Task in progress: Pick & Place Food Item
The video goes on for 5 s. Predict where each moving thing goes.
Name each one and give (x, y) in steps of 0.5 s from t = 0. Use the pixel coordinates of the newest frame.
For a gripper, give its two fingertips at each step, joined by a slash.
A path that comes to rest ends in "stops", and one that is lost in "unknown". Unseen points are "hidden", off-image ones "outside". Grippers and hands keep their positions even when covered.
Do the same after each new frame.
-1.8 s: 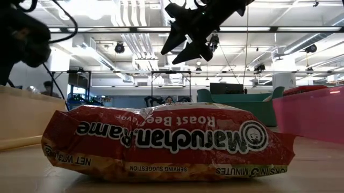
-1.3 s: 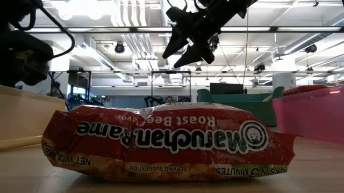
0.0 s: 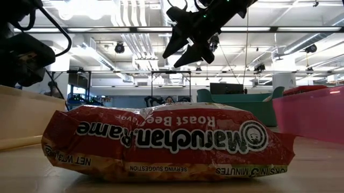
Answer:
robot's left gripper: outside outside/(12, 100) (27, 74)/(41, 61) (50, 77)/(56, 73) (57, 97)/(57, 95) (67, 103)/(59, 104) (60, 111)/(50, 112) (68, 118)/(59, 120) (69, 122)/(59, 125) (67, 121)/(61, 123) (78, 108)/(74, 107)
robot's right gripper: (164, 58)/(174, 66) (164, 58)/(173, 66) (164, 58)/(173, 66) (163, 57)/(173, 66) (163, 56)/(172, 66) (162, 56)/(172, 66) (163, 56)/(172, 66) (164, 57)/(173, 67) (164, 58)/(173, 67) (164, 57)/(172, 66) (157, 38)/(161, 46)

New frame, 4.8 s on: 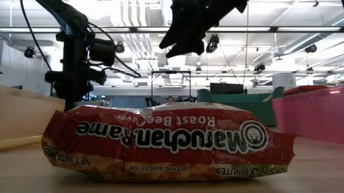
spice jar with white cap: (89, 109) (106, 78) (128, 31) (134, 34) (140, 30) (137, 33) (131, 33) (130, 27) (129, 18) (131, 7) (132, 12)
robot's left gripper: (75, 114)/(70, 114) (92, 90)/(90, 81) (116, 50)/(111, 36) (118, 47)/(120, 32) (125, 36)/(130, 20) (120, 40)/(127, 24) (111, 43)/(117, 27) (109, 32)/(112, 13) (109, 28)/(112, 9) (114, 20)/outside (113, 23)/(117, 3)
robot's right gripper: (160, 48)/(166, 57) (154, 26)/(154, 28) (149, 4)/(149, 4) (155, 7)/(152, 2) (161, 14)/(155, 2) (148, 27)/(143, 14) (145, 32)/(138, 22) (146, 31)/(138, 20) (146, 30)/(139, 21) (147, 32)/(142, 24) (147, 31)/(139, 18)

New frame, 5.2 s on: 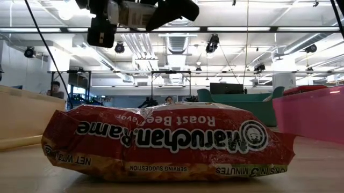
robot's left gripper: (114, 23)/(117, 4) (115, 21)/(118, 1) (119, 16)/outside outside outside outside outside outside outside outside outside
robot's right gripper: (148, 30)/(140, 16) (149, 28)/(144, 19) (149, 19)/(148, 13) outside outside outside outside outside outside outside outside

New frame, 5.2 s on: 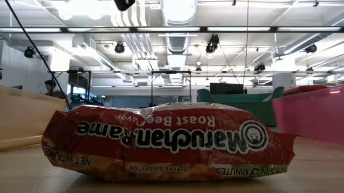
spice jar with white cap: hidden hidden hidden hidden hidden (174, 3) (204, 4) (268, 4) (302, 21) (317, 49) (332, 76)
robot's left gripper: outside outside outside outside outside outside outside outside (141, 0)/outside stops
robot's right gripper: outside outside outside outside outside outside outside/(208, 1) outside outside/(329, 7) outside/(338, 34) outside/(331, 61)

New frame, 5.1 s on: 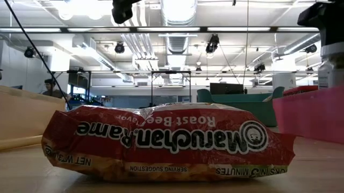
spice jar with white cap: (335, 82) (332, 91) (332, 95) stops
robot's left gripper: outside outside outside outside (137, 3)/outside (114, 15)/outside (101, 24)/outside (101, 29)/(100, 5) stops
robot's right gripper: outside/(331, 66) outside/(325, 80) outside/(319, 79) outside/(313, 44) outside/(275, 10) (208, 14)/(222, 27) (184, 68)/(199, 74) (170, 110)/(187, 110) (171, 127)/(183, 125) (182, 135)/(188, 133) (181, 109)/(181, 109)

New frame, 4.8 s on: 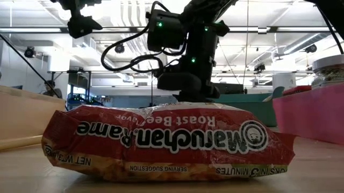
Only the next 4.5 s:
dark spoon: hidden (186, 53) (168, 23) (156, 2) hidden hidden hidden hidden (121, 1) (77, 20)
robot's left gripper: (101, 29)/(100, 5) (105, 26)/(104, 1) (126, 3)/outside outside outside outside outside outside outside (59, 23)/(59, 23)
robot's right gripper: (187, 130)/(187, 130) (176, 66)/(176, 66) (159, 2)/(159, 2) outside outside outside outside outside outside (168, 1)/(180, 13)

